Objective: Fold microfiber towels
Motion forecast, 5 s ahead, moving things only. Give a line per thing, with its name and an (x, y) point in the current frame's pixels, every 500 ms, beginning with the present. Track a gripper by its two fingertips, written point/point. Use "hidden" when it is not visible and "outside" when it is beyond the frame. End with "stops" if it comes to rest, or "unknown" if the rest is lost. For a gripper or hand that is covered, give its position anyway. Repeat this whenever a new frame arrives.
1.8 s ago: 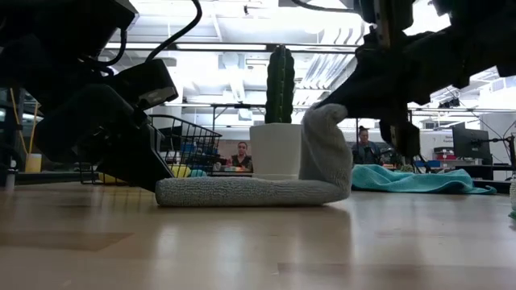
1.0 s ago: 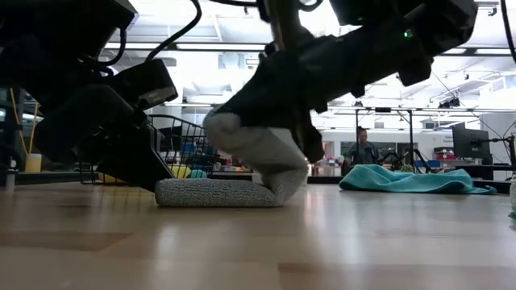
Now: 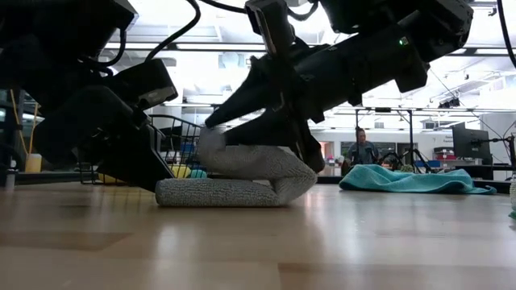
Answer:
gray microfiber towel: (239, 176) (236, 178) (234, 180) (236, 181) (237, 181) (236, 182) (237, 183) (228, 183) (222, 183) (221, 189) (221, 189)
robot's left gripper: (178, 188)/(178, 188) (179, 183)/(179, 183) (180, 175)/(180, 175) (183, 171)/(183, 171) (188, 148)/(188, 148) (195, 87)/(195, 87) (230, 130)/(230, 130) (191, 177)/(191, 177) (188, 179)/(188, 179) stops
robot's right gripper: (209, 125)/(216, 140) (227, 100)/(242, 125) (277, 143)/(288, 149) (304, 180)/(311, 182) (286, 149)/(292, 151) (301, 166)/(305, 164) (297, 164)/(300, 163) (302, 172)/(302, 170) (267, 132)/(266, 135) (250, 186)/(249, 183) (265, 212)/(262, 205)

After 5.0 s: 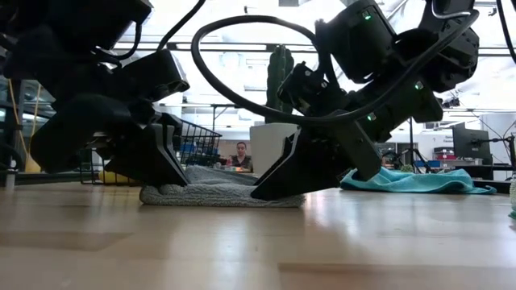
gray microfiber towel: (221, 189) (221, 188) (220, 187) (217, 186) (212, 185) stops
robot's left gripper: (187, 181)/(187, 181) (185, 182)/(185, 182) (191, 167)/(191, 167) (207, 136)/(207, 136) (182, 168)/(182, 168) (181, 168)/(181, 168) (182, 168)/(182, 168) (198, 143)/(198, 143) (190, 59)/(189, 58) (229, 64)/(224, 58) (220, 128)/(211, 142)
robot's right gripper: (265, 212)/(262, 205) (261, 170)/(259, 169) (252, 154)/(252, 154) (250, 150)/(250, 150) (250, 151)/(250, 152) (271, 202)/(270, 198) (282, 183)/(278, 176) (301, 163)/(297, 155) (355, 148)/(354, 138) (377, 109)/(377, 114) (371, 110)/(371, 114)

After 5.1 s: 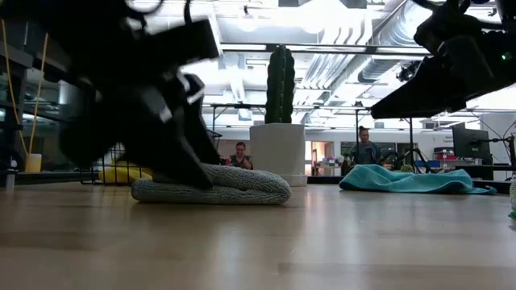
gray microfiber towel: (210, 184) (209, 185) (193, 122) (173, 80) (173, 108) (171, 138) (166, 154) (164, 159) stops
robot's left gripper: (218, 144)/(210, 163) (210, 176)/(205, 193) (192, 122)/(191, 123) (179, 41)/(179, 41) (173, 99)/(173, 99) (167, 123)/(167, 123) (164, 145)/(163, 145) (165, 144)/(160, 150) (165, 132)/(159, 139) (199, 59)/(200, 59) outside
robot's right gripper: (371, 110)/(371, 115) (371, 111)/(371, 116) (371, 111)/(371, 116) (370, 109)/(370, 114) (371, 111)/(371, 116) (367, 109)/(368, 114) (361, 111)/(363, 117) (362, 112)/(363, 118) (362, 112)/(363, 118) (361, 110)/(362, 117) (339, 99)/(348, 107)

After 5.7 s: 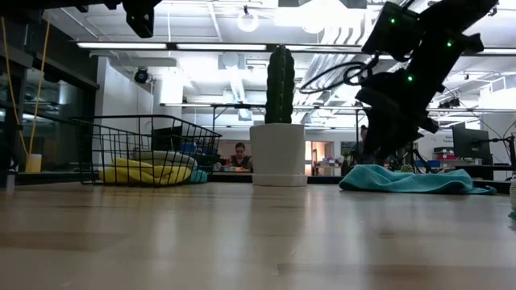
teal microfiber towel: (411, 180) (411, 180) (405, 181) (345, 185) (335, 186) stops
robot's left gripper: outside outside outside outside (186, 12)/outside (232, 104)/(229, 108) (241, 167)/(243, 182) (238, 166)/(238, 176) (218, 146)/(218, 146) (210, 105)/(210, 106) (211, 106)/(211, 106)
robot's right gripper: (365, 156)/(379, 160) (372, 174)/(386, 178) (359, 193)/(375, 196) (294, 186)/(300, 191) (269, 77)/(274, 84) (304, 41)/(310, 47) (306, 46)/(311, 51) (319, 64)/(324, 67) (385, 116)/(388, 117) (464, 179)/(455, 174) (458, 197)/(445, 194)

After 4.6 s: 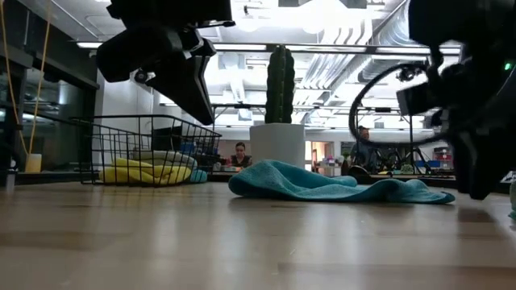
teal microfiber towel: (332, 185) (332, 185) (331, 186) (329, 186) (355, 145) (352, 135) (357, 138) (358, 138) (357, 138) (373, 136) (409, 134)
robot's left gripper: (210, 105)/(210, 105) (211, 106)/(211, 106) (205, 109)/(205, 109) (204, 110)/(204, 110) (219, 121)/(219, 121) (245, 124)/(245, 125) (264, 145)/(270, 148) (248, 164)/(262, 165) (281, 138)/(299, 131) (260, 181)/(276, 181) (244, 160)/(254, 163)
robot's right gripper: (478, 198)/(467, 193) (457, 198)/(445, 194) (459, 204)/(446, 200) (454, 204)/(452, 203) (395, 55)/(394, 55) (373, 28)/(373, 28) (372, 38)/(372, 38) (373, 38)/(373, 38) (373, 38)/(373, 38) (393, 28)/(393, 28) (511, 29)/(511, 29)

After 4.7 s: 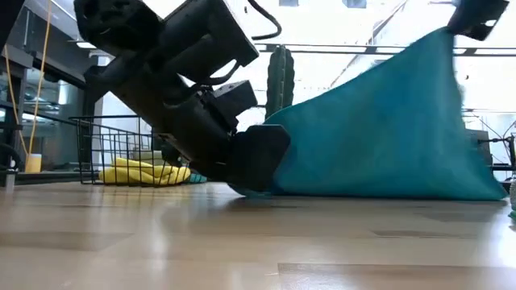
teal microfiber towel: (384, 135) (410, 130) (381, 126) (391, 157) (391, 157) (391, 157) (337, 151) (286, 148) (314, 163) (319, 180) (302, 192)
robot's left gripper: (250, 171)/(263, 174) (243, 142)/(251, 146) (230, 39)/(235, 44) (134, 114)/(125, 115) (163, 147)/(135, 157) (163, 179)/(143, 187) (80, 171)/(79, 171) (13, 147)/(13, 147) (82, 162)/(82, 162) (98, 163)/(92, 163) (91, 140)/(69, 141)
robot's right gripper: (446, 33)/(446, 33) outside outside outside outside outside (430, 60)/(430, 60) (411, 55)/(411, 55) outside outside outside

